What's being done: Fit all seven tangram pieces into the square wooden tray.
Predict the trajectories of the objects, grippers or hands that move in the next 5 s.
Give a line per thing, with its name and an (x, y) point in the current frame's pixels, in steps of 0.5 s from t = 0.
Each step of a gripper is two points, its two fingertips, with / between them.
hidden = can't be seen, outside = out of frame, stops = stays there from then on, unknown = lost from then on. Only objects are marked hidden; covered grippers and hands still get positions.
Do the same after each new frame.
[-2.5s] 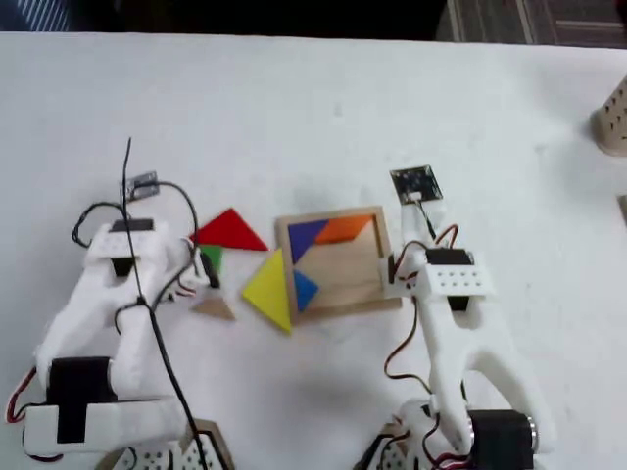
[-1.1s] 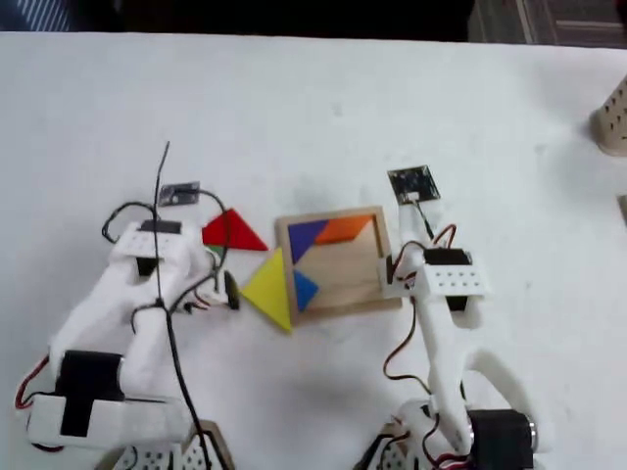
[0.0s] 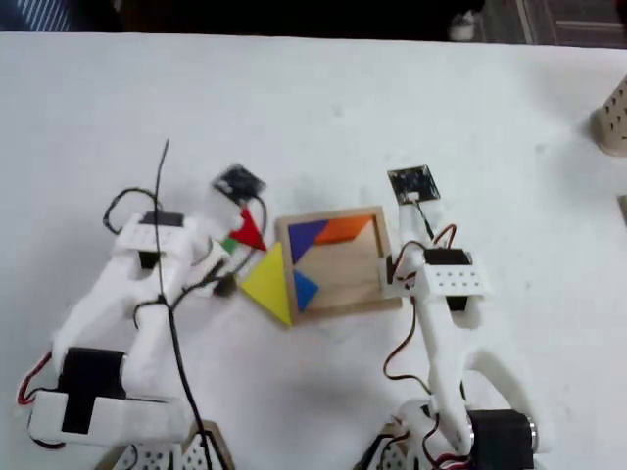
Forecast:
green square piece: (221, 250) hidden hidden hidden hidden (217, 251) (214, 251) (214, 250) (209, 243) (203, 237) (203, 237)
large red triangle: (232, 230) (233, 227) (233, 227) (229, 221) (224, 214) stops
large yellow triangle: (270, 285) (270, 284) (270, 284) (269, 270) (267, 258) stops
left gripper: (195, 268)/(222, 292) (199, 279)/(230, 314) (202, 286)/(240, 314) (196, 271)/(236, 281) (191, 253)/(234, 261) (189, 245)/(225, 261) (190, 245)/(229, 263) (192, 244)/(229, 260) (189, 241)/(224, 252) (183, 230)/(219, 240) (183, 227)/(231, 244)

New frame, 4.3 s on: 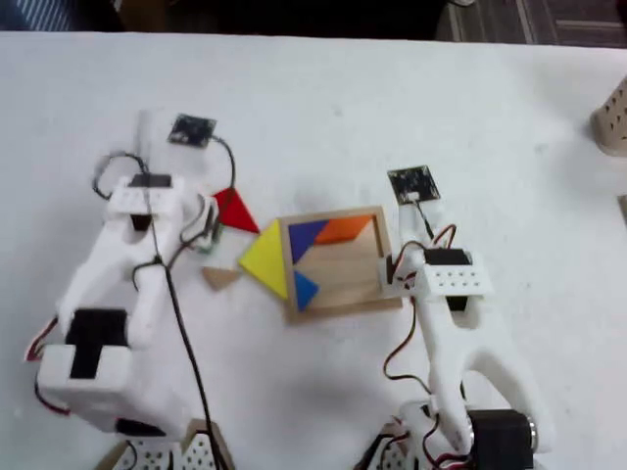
left gripper: (182, 229)/(214, 238) (183, 230)/(228, 244) (183, 223)/(235, 244) (184, 224)/(234, 251) (183, 224)/(229, 251) (180, 220)/(218, 242) (177, 217)/(207, 234) (178, 214)/(221, 236) (181, 217)/(229, 242) (188, 226)/(219, 243) (191, 237)/(219, 252)

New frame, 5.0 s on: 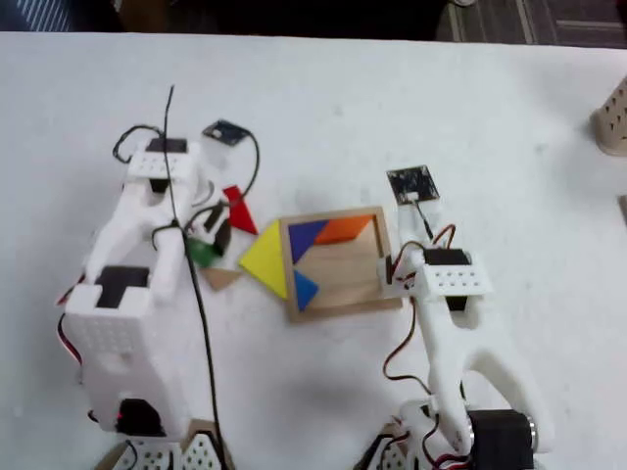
green square piece: (203, 248) (201, 246) (216, 262) (215, 264) (214, 264) (213, 263) (209, 263) (208, 263) (204, 257) stops
small tan triangle: (218, 277) (218, 277) (220, 361) stops
left gripper: (191, 237)/(219, 252) (188, 235)/(220, 245) (238, 230)/(265, 238) (214, 250)/(257, 264) (201, 259)/(250, 272) (197, 261)/(244, 270) (193, 262)/(232, 269) (190, 261)/(226, 267) (183, 238)/(213, 243) (184, 248)/(237, 262) (182, 252)/(223, 264)

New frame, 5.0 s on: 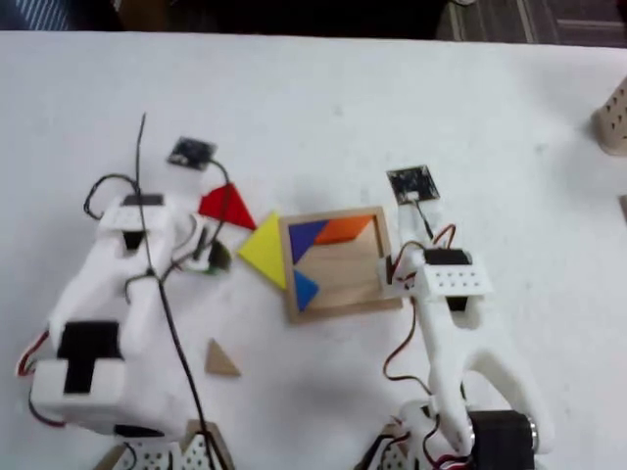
green square piece: (205, 257) (205, 257) (205, 257) (201, 258) (210, 266) (213, 267) (213, 267) (212, 267) (211, 265) stops
left gripper: (182, 252)/(223, 264) (186, 251)/(222, 264) (189, 251)/(221, 265) (187, 251)/(217, 267) (210, 231)/(237, 244) (196, 243)/(241, 247) (193, 259)/(242, 260) (195, 267)/(239, 267) (193, 261)/(231, 262) (192, 256)/(223, 257) (189, 256)/(243, 258)

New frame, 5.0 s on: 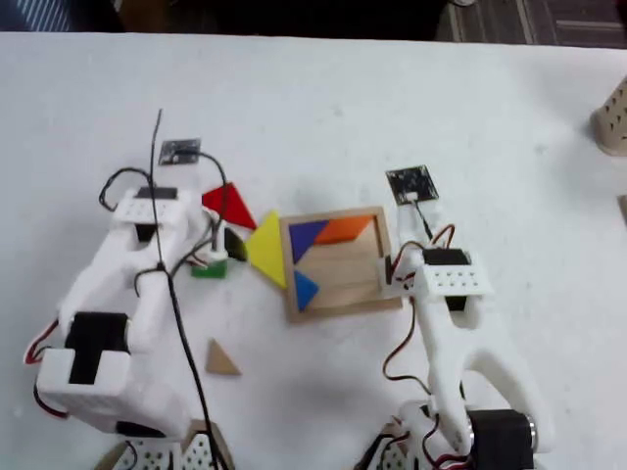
left gripper: (189, 256)/(243, 258) (189, 259)/(228, 263) (186, 255)/(217, 259) (185, 251)/(213, 256) (193, 254)/(218, 259) (201, 256)/(227, 261) (201, 256)/(227, 261) (201, 256)/(228, 261) (201, 256)/(228, 261) (201, 256)/(229, 264) (209, 256)/(238, 265)
right gripper: (401, 277)/(389, 279) (401, 277)/(389, 279) (401, 277)/(389, 279) (401, 277)/(389, 279) (401, 277)/(389, 279) (401, 277)/(389, 279) (401, 277)/(389, 279) (399, 286)/(387, 288) (401, 289)/(390, 291) (416, 294)/(404, 295) (428, 299)/(416, 299)

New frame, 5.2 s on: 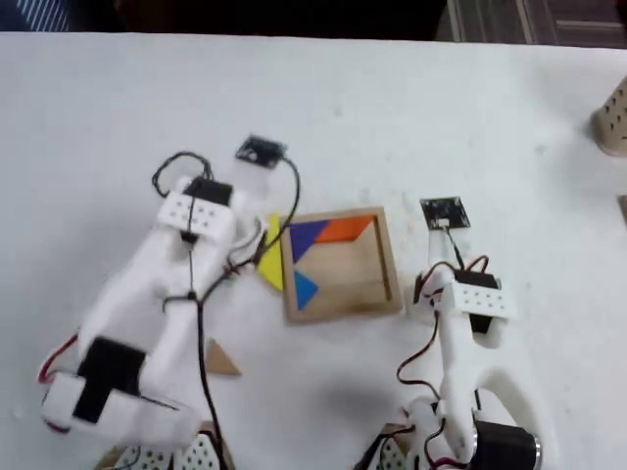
left gripper: (226, 255)/(255, 263) (298, 260)/(326, 277) (308, 258)/(347, 274) (298, 250)/(350, 264) (277, 238)/(327, 247) (287, 250)/(340, 265) (304, 266)/(349, 283) (314, 273)/(342, 287) (317, 274)/(336, 286) (312, 267)/(329, 278) (236, 268)/(255, 273)

